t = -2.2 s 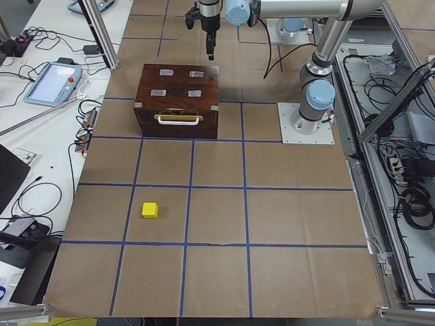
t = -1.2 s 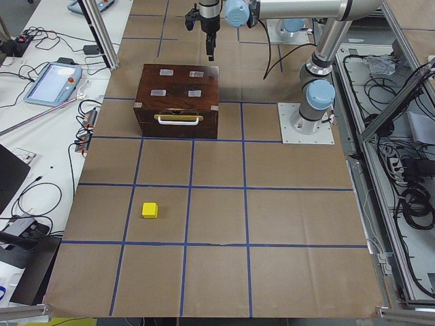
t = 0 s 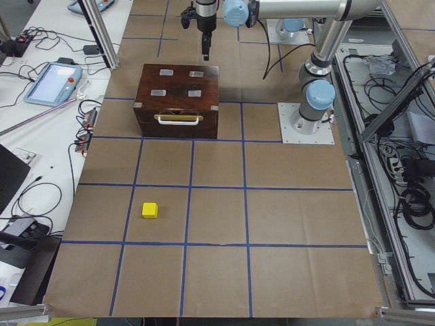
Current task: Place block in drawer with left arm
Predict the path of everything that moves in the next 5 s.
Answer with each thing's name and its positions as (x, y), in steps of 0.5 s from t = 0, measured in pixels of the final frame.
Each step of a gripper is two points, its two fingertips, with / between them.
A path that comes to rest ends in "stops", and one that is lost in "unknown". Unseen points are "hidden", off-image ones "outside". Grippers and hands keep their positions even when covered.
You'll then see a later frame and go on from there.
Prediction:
robot's left gripper: (207, 61)/(209, 48) (201, 76)/(203, 62) (199, 104)/(201, 88) (189, 134)/(190, 115) (180, 141)/(180, 122) (177, 138)/(177, 118) (178, 139)/(178, 119) (179, 141)/(179, 121) stops

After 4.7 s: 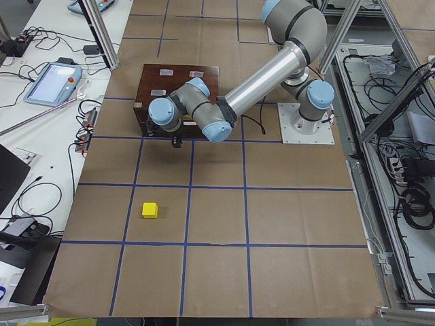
wooden drawer with white handle: (177, 103) (177, 103) (176, 110) (175, 118) (175, 125) (174, 131) (174, 133) stops
robot's left gripper: (180, 142)/(180, 122) (181, 144)/(181, 124) (184, 152)/(184, 132) (187, 161)/(187, 141) (189, 170)/(189, 149) (189, 176)/(189, 156) (188, 180)/(188, 159) (175, 189)/(177, 167) (156, 210)/(159, 188) (148, 219)/(151, 199) (148, 222)/(151, 201)

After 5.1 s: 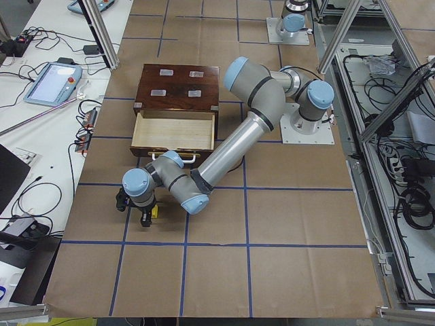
yellow block: (150, 210) (149, 208) (155, 175) (177, 138) stops
robot's left gripper: (149, 221)/(152, 201) (151, 214)/(153, 202) (152, 186)/(155, 174) (178, 145)/(179, 133) (179, 141)/(180, 130) (181, 144)/(183, 133) (180, 145)/(182, 132) (177, 141)/(180, 125) (178, 113)/(181, 96) (193, 77)/(195, 62) (201, 63)/(202, 49)

